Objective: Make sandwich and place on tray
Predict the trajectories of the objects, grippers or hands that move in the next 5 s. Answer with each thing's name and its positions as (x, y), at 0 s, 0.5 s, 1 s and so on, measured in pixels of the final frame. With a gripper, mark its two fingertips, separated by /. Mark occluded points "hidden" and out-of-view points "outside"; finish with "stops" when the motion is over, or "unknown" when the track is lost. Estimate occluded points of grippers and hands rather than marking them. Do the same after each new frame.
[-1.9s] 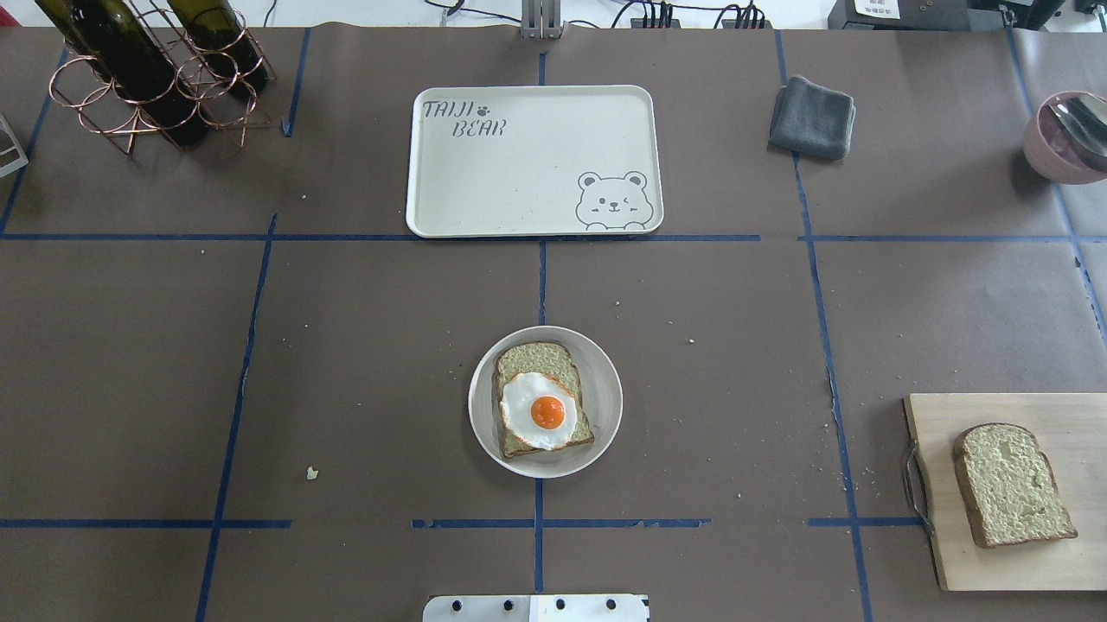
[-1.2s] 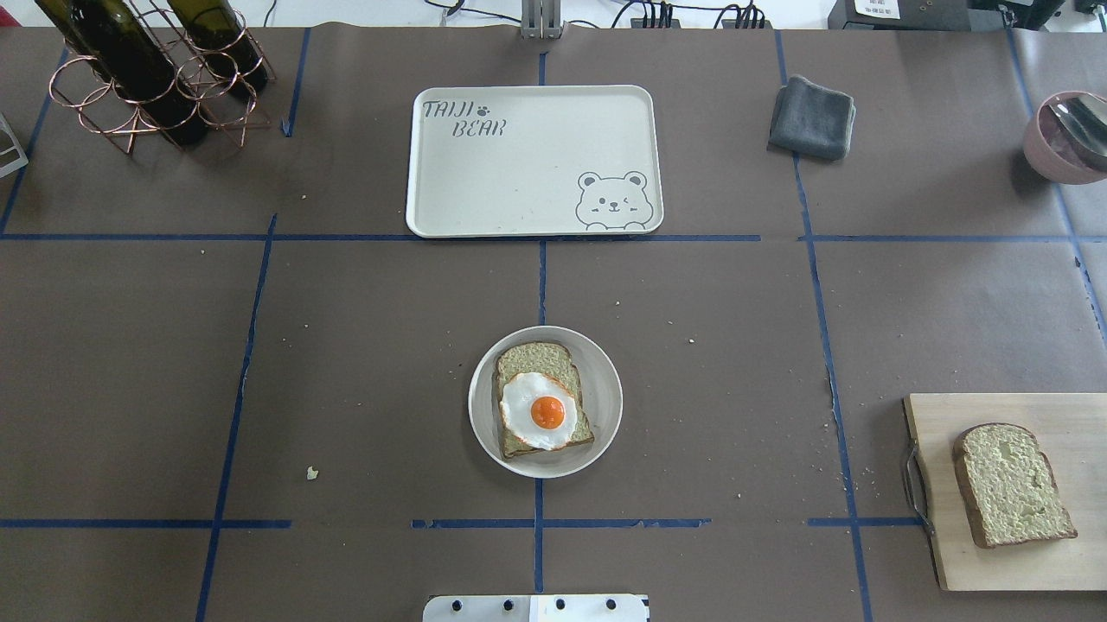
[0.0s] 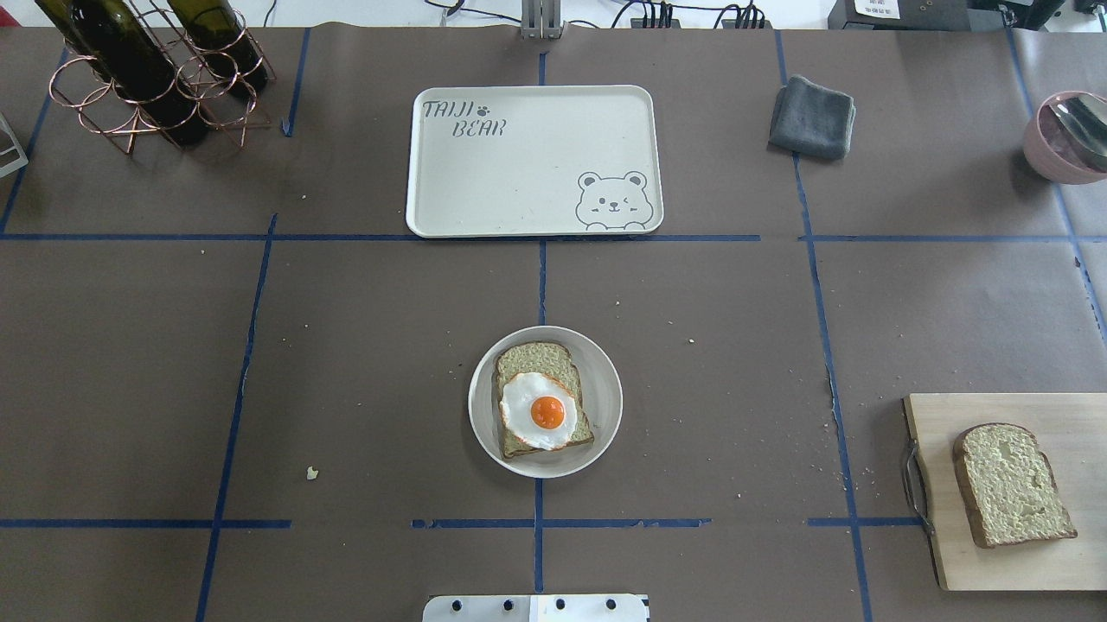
robot's right gripper: outside (1071, 407)/outside (1045, 431)/(1085, 431) (1030, 436)/(1067, 438) (1031, 449)/(1068, 451) (1031, 463)/(1066, 465) (1033, 470)/(1066, 471) (1032, 475)/(1064, 476) (1035, 478)/(1057, 478) (1042, 480)/(1045, 480) (1046, 482)/(1048, 482)

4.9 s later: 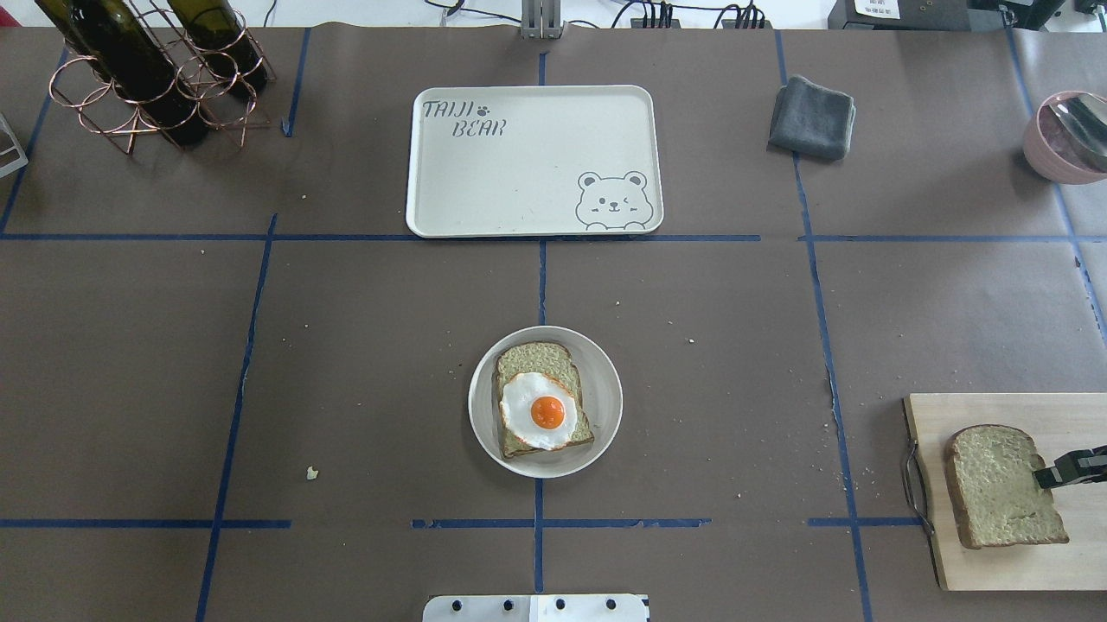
plain bread slice: (1003, 487) (1005, 484) (870, 460) (720, 434) (571, 407) (548, 404) (542, 403) stops
robot's left gripper: outside outside outside outside outside outside outside outside outside outside/(18, 287) (236, 362)/(288, 344)
robot's right gripper: (1045, 482)/(1047, 482) (1047, 471)/(1049, 471) (927, 393)/(928, 393) (732, 369)/(734, 370) (600, 394)/(602, 395) (574, 390)/(576, 391) (576, 389)/(578, 390) (576, 399)/(579, 399) (571, 385)/(603, 393) (652, 300)/(692, 320) (773, 244)/(815, 275)

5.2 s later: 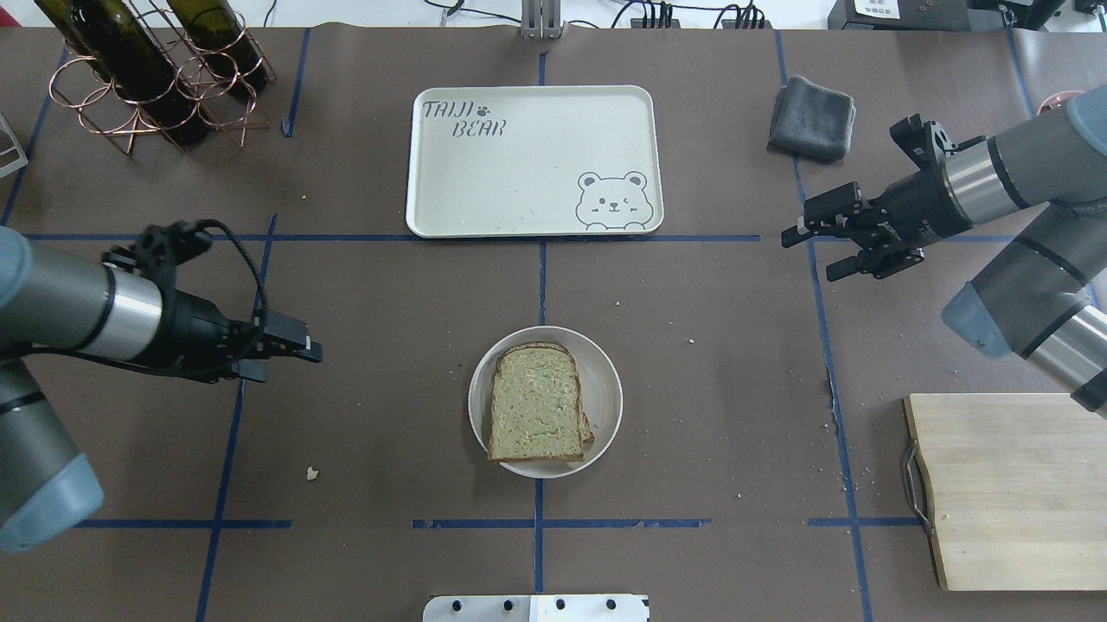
plain bread slice: (534, 403) (534, 403) (534, 403) (534, 403) (534, 403) (535, 403) (537, 404) (540, 405) (553, 404) (545, 287) (537, 169)
round white plate: (545, 401) (545, 401) (545, 401) (545, 401) (545, 401) (545, 401) (545, 401) (547, 402) (558, 401) (547, 288) (536, 176)
egg-topped bread slice: (541, 399) (541, 399) (541, 399) (541, 399) (541, 399) (541, 399) (541, 399) (543, 400) (555, 399) (545, 288) (534, 177)
robot's left gripper: (304, 390)/(357, 371) (379, 408)/(433, 392) (400, 420)/(451, 403) (419, 428)/(465, 412) (439, 426)/(479, 413) (454, 432)/(484, 423) (471, 439)/(491, 433) (482, 437)/(492, 434) (496, 418)/(500, 416) (487, 303)/(490, 300) (484, 210)/(486, 207)
robot's right gripper: (803, 253)/(844, 281) (860, 286)/(903, 297) (909, 273)/(955, 273) (971, 259)/(1025, 242) (1028, 268)/(1088, 243) (1030, 273)/(1090, 249) (1030, 274)/(1089, 251) (1029, 274)/(1089, 250) (1031, 276)/(1091, 252) (1033, 279)/(1093, 255) (1040, 288)/(1100, 265)

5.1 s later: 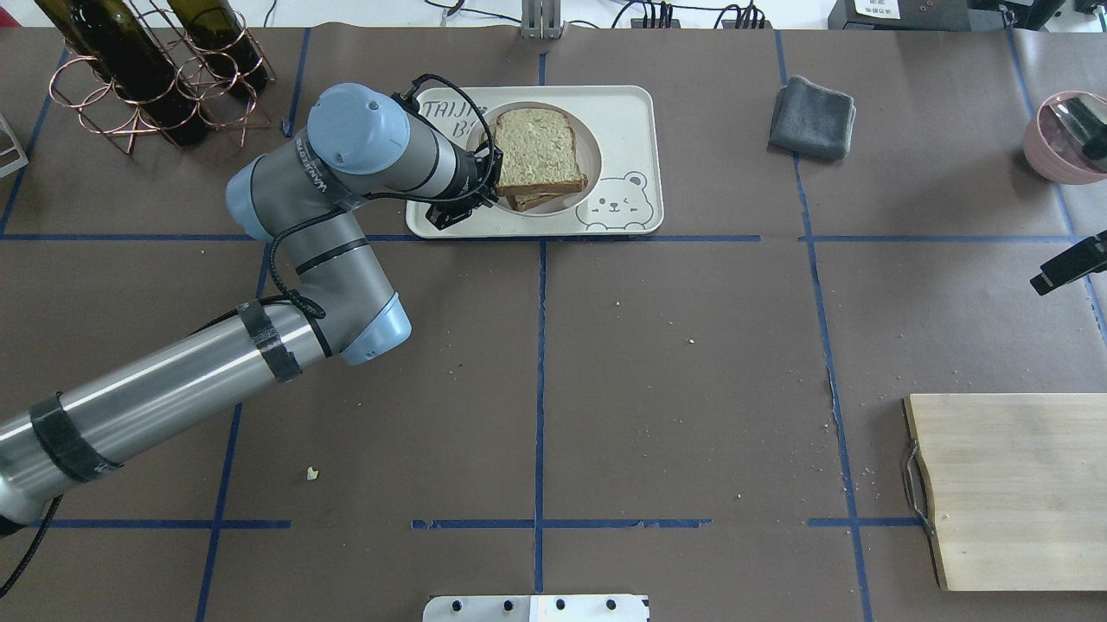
robot's left gripper: (487, 204)/(489, 201) (494, 194)/(497, 192) (495, 200)/(497, 198) (482, 209)/(499, 193) (417, 224)/(439, 207) (233, 269)/(259, 263) outside outside outside outside outside
robot's right gripper: (1041, 289)/(1101, 266) (1044, 293)/(1104, 270) (1040, 295)/(1099, 273) (1039, 296)/(1098, 274) (1038, 289)/(1096, 267) (1078, 256)/outside outside outside stops

